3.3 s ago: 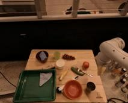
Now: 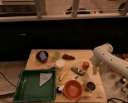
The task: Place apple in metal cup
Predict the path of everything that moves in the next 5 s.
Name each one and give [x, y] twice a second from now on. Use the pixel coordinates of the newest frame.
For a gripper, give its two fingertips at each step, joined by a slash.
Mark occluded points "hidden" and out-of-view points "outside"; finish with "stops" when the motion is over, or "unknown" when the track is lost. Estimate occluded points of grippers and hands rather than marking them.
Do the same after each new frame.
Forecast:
robot's right gripper: [95, 74]/[90, 61] [94, 73]/[90, 61] [93, 73]/[89, 60] [92, 72]/[89, 60] [92, 72]/[89, 60] [91, 72]/[88, 61] [90, 73]/[88, 61] [89, 73]/[87, 61] [89, 73]/[86, 61] [89, 73]/[87, 62] [88, 70]/[87, 66]

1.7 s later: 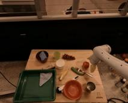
red apple: [86, 65] [86, 65] [86, 65] [87, 64] [87, 64] [87, 64] [87, 64] [88, 64] stops
robot's right gripper: [92, 72]/[88, 60] [91, 72]/[88, 60] [91, 72]/[88, 61] [90, 73]/[87, 61] [89, 73]/[87, 61] [89, 73]/[87, 62] [88, 72]/[87, 64] [88, 69]/[88, 67] [91, 67]/[91, 66] [91, 65]/[91, 64] [90, 64]/[89, 62]

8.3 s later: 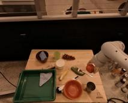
red apple: [90, 68] [90, 69] [90, 70] [90, 71] [90, 72] [90, 74] [91, 77] [93, 80] [93, 82] [92, 84] [92, 85]
robot's right gripper: [92, 70]/[90, 67] [92, 70]/[90, 68] [92, 71]/[89, 68] [91, 72]/[89, 69] [90, 72]/[89, 71] [90, 73]/[89, 72] [91, 76]/[90, 76] [93, 81]/[92, 80] [96, 85]/[88, 78] [99, 87]/[86, 76] [99, 87]/[86, 76]

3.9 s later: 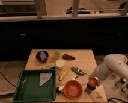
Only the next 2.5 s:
red apple: [93, 82] [92, 83] [92, 85] [91, 86] stops
robot's right gripper: [95, 84]/[90, 79] [99, 87]/[86, 76] stops

